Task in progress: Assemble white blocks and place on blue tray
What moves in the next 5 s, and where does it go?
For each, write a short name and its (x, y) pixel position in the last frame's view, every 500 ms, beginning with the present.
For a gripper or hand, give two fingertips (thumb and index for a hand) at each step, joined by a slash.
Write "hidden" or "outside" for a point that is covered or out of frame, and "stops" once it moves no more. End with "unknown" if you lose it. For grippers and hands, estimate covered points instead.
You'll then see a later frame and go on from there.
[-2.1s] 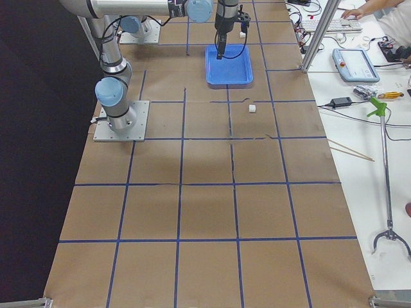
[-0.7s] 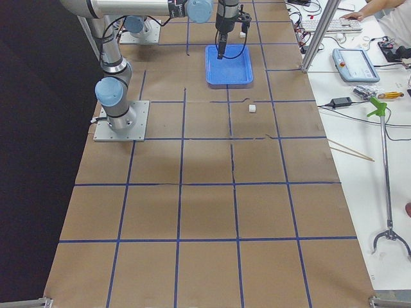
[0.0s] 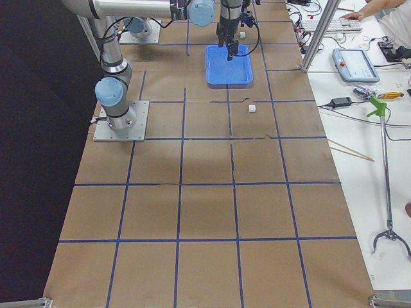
small white block: (243, 35) hidden hidden (243, 30) (238, 37) (230, 50) (227, 56) (226, 60) (224, 63) stops
robot's left gripper: (239, 16)/(241, 24) (240, 28)/(242, 36) (240, 32)/(241, 36) (242, 29)/(242, 32) (238, 35)/(235, 38) (231, 50)/(226, 51) (225, 59)/(220, 59) (225, 62)/(220, 62) (230, 57)/(218, 58) (231, 37)/(216, 38) (223, 7)/(209, 9)
robot's right gripper: (221, 48)/(229, 60) (225, 58)/(242, 66) (235, 74)/(255, 75) (243, 86)/(261, 86) (243, 99)/(260, 99) (243, 106)/(259, 106) (243, 108)/(259, 109) (244, 109)/(260, 109) (243, 109)/(257, 109) (245, 108)/(253, 108) (249, 106)/(255, 106)

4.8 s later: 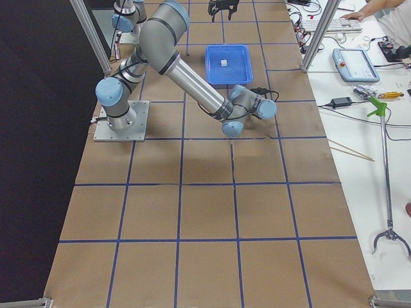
robot's left gripper: (227, 19)/(212, 20) outside outside outside outside stops
robot's right gripper: (247, 108)/(253, 107) (250, 100)/(256, 100) (243, 83)/(250, 83) (235, 70)/(241, 69) (226, 61)/(232, 61) (223, 65)/(229, 65) stops

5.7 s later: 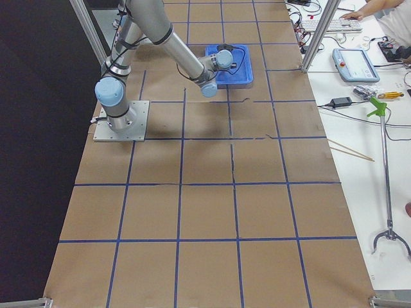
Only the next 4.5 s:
human hand: (354, 20)/(340, 18) (357, 20)/(347, 19) (360, 19)/(353, 20) (361, 22)/(355, 24) (361, 28)/(356, 30) (361, 33)/(356, 36) (360, 27)/(355, 29) (359, 22)/(354, 25) stops
robot's right gripper: (221, 67)/(227, 67) (221, 67)/(227, 67) (221, 67)/(227, 67) (220, 67)/(227, 67) (220, 66)/(229, 66) (220, 59)/(235, 62) (222, 55)/(236, 62) (226, 55)/(236, 66) (223, 44)/(224, 57) (222, 38)/(220, 51)

